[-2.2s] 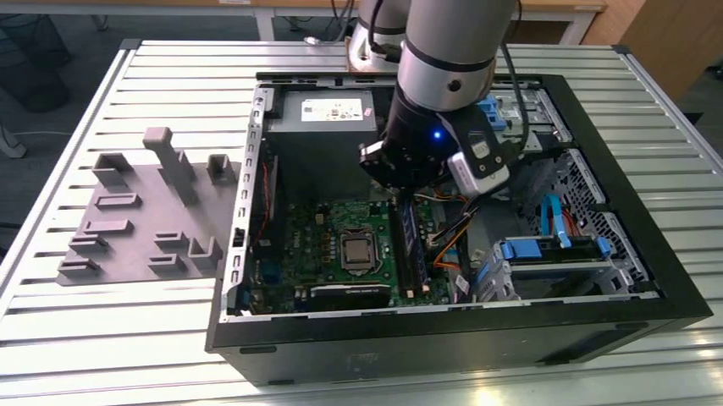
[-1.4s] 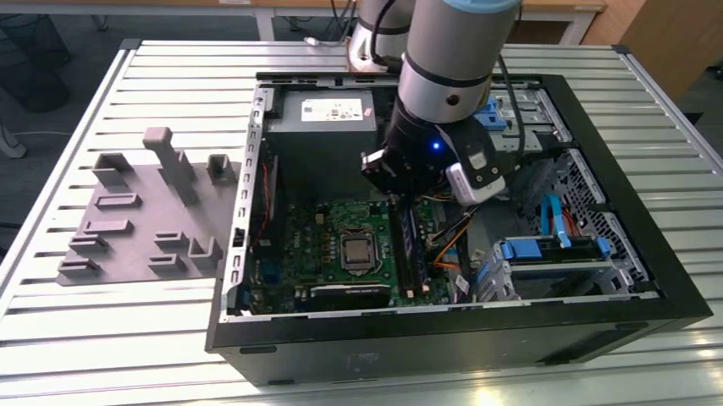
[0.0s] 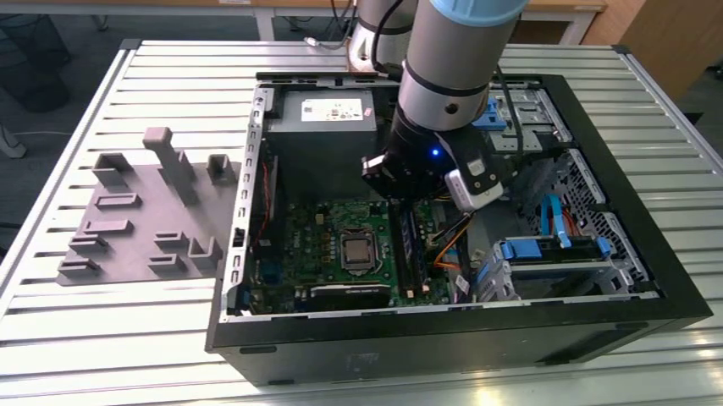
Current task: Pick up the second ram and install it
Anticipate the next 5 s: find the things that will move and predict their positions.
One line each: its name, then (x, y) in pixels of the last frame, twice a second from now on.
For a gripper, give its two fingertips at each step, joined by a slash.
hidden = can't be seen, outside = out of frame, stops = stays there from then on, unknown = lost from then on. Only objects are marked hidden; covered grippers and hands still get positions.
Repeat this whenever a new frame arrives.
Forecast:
gripper: (401, 211)/(398, 211) (401, 213)/(398, 212) (402, 217)/(399, 217) (402, 221)/(399, 221) (402, 224)/(399, 224) (402, 227)/(399, 227) stops

